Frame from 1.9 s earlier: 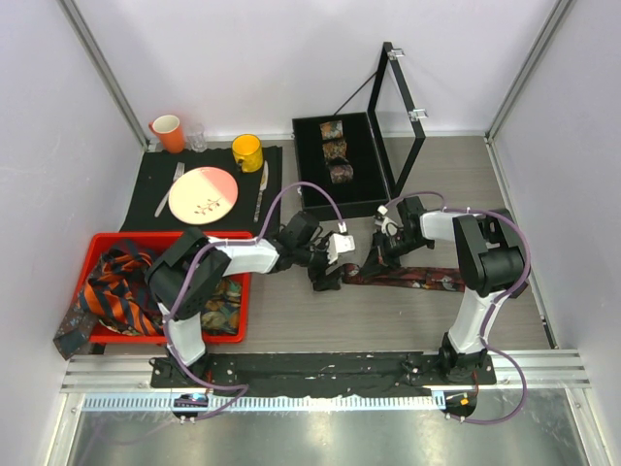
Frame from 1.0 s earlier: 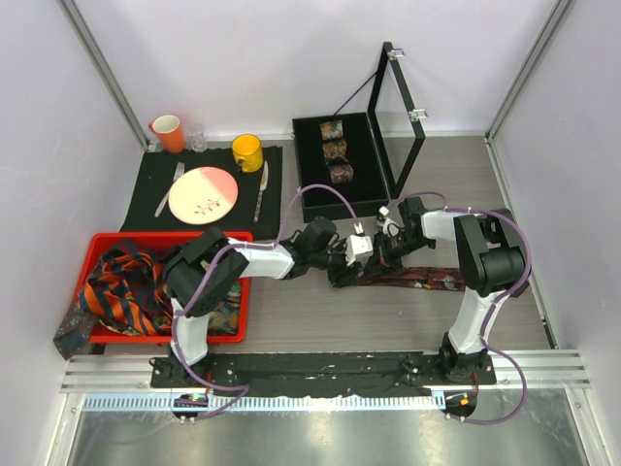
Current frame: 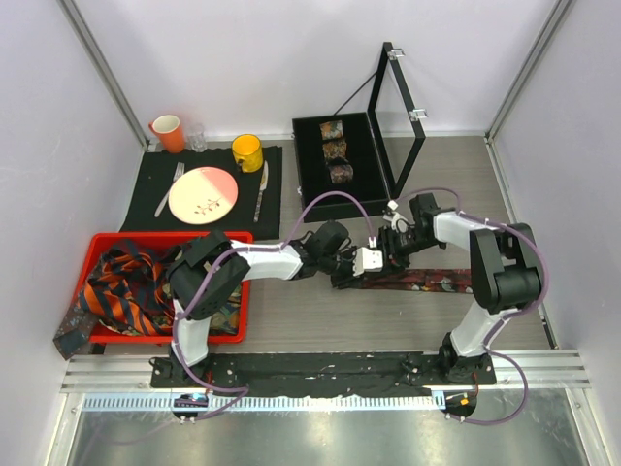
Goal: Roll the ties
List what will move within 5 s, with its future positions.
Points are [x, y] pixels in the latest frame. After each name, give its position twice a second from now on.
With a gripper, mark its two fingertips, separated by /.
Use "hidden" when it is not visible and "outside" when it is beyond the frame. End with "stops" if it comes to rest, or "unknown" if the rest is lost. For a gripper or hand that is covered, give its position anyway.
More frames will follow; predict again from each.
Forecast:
dark red patterned tie: [431, 281] [430, 281] [429, 280] [427, 280] [427, 280] [425, 278] [419, 275] stops
robot's left gripper: [359, 275]/[360, 286] [359, 276]/[359, 286] [356, 272]/[357, 289] [357, 270]/[359, 288] [358, 270]/[360, 286] [353, 272]/[355, 286] [342, 272]/[343, 285] [342, 273]/[343, 285] [342, 273]/[343, 285] [341, 261]/[343, 286] [353, 256]/[350, 283]
robot's right gripper: [365, 271]/[371, 274] [356, 273]/[362, 277] [362, 278]/[362, 278] [367, 278]/[368, 279] [369, 281]/[369, 281] [361, 280]/[362, 280] stops

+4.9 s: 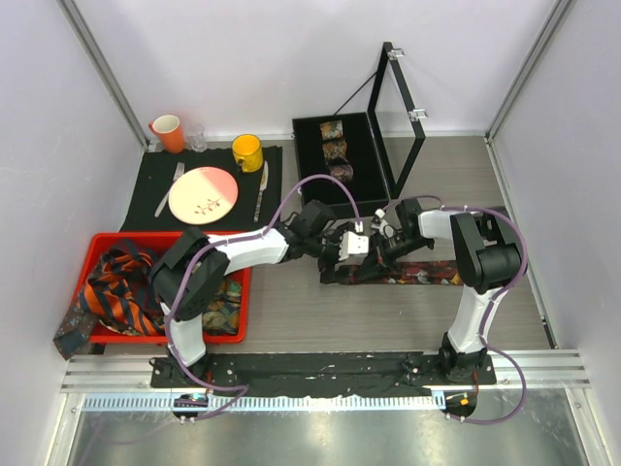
robot's left gripper: [350, 252]/[349, 282] [351, 272]/[350, 285] [346, 276]/[346, 283] [342, 274]/[343, 281] [340, 274]/[341, 281] [340, 273]/[341, 282] [335, 270]/[338, 291] [314, 236]/[329, 267] [330, 250]/[336, 282] [341, 258]/[340, 284] [340, 272]/[340, 282]
robot's right gripper: [358, 278]/[359, 278] [358, 277]/[358, 278] [363, 263]/[369, 267] [365, 271]/[368, 273] [360, 265]/[369, 270] [344, 272]/[352, 276] [348, 277]/[349, 277] [351, 280]/[351, 281] [351, 283]/[351, 283] [347, 279]/[348, 280] [347, 278]/[348, 279]

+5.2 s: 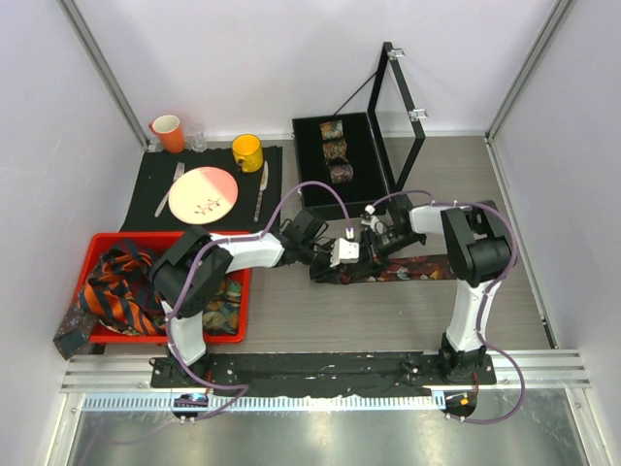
robot's left gripper: [339, 271]/[339, 281] [336, 272]/[335, 282] [333, 272]/[334, 282] [332, 272]/[333, 281] [332, 272]/[334, 281] [327, 263]/[333, 287] [336, 271]/[338, 280] [334, 270]/[336, 280] [335, 269]/[337, 278] [332, 260]/[336, 284] [351, 256]/[349, 283]
robot's right gripper: [351, 274]/[353, 275] [363, 271]/[366, 273] [359, 272]/[364, 275] [341, 270]/[350, 274] [340, 273]/[340, 273] [346, 275]/[346, 275] [346, 274]/[347, 274] [350, 271]/[358, 275] [345, 274]/[346, 274] [354, 276]/[355, 277] [358, 275]/[358, 275]

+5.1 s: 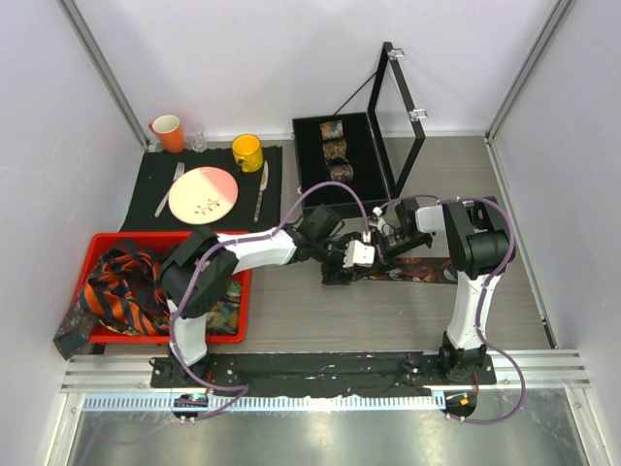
robot's left gripper: [354, 259]/[350, 284] [348, 275]/[346, 284] [342, 278]/[341, 286] [340, 272]/[341, 281] [340, 272]/[341, 281] [339, 269]/[341, 285] [345, 264]/[348, 286] [344, 269]/[345, 279] [343, 269]/[344, 279] [343, 265]/[345, 284] [350, 263]/[353, 286]
robot's right gripper: [358, 275]/[358, 275] [362, 271]/[364, 273] [368, 276]/[371, 278] [366, 275]/[369, 277] [345, 265]/[352, 270] [348, 272]/[348, 273] [357, 276]/[358, 276] [353, 270]/[357, 272] [349, 267]/[358, 271] [354, 273]/[355, 273] [363, 276]/[363, 276]

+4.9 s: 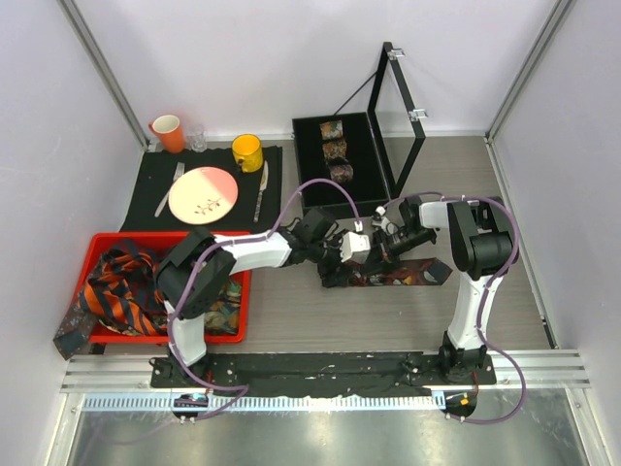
robot's left gripper: [346, 263]/[349, 285] [354, 271]/[355, 280] [345, 269]/[347, 279] [343, 267]/[345, 283] [351, 260]/[355, 282] [356, 268]/[357, 278] [346, 269]/[348, 279] [345, 266]/[347, 283] [352, 259]/[355, 283] [364, 266]/[364, 285] [367, 265]/[368, 284]
robot's right gripper: [362, 276]/[363, 276] [363, 274]/[365, 275] [353, 265]/[362, 270] [352, 270]/[352, 270] [366, 273]/[366, 273] [366, 272]/[366, 273] [365, 265]/[374, 271] [362, 271]/[362, 271] [373, 276]/[374, 276] stops

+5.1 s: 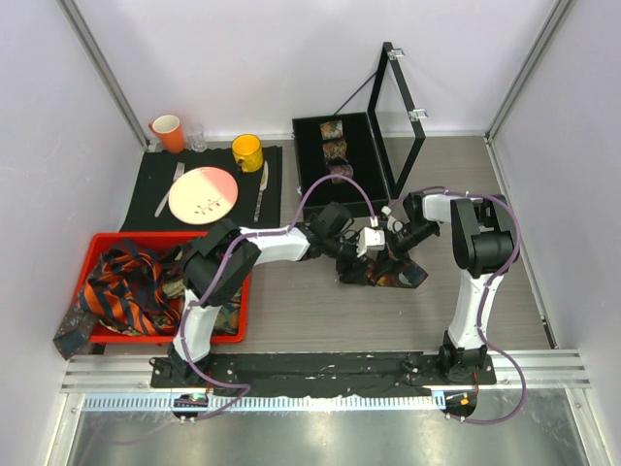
dark red patterned tie: [386, 274] [385, 274] [384, 274] [382, 274] [380, 274] [379, 272] [378, 271] [376, 272] [372, 271] stops
robot's right gripper: [373, 277]/[373, 277] [371, 276]/[371, 276] [369, 275]/[369, 276] [371, 268]/[377, 272] [363, 267]/[368, 271] [374, 272]/[374, 272] [378, 273]/[378, 274] [377, 272]/[379, 273] [375, 260]/[383, 269] [372, 267]/[372, 267] [378, 271]/[379, 271]

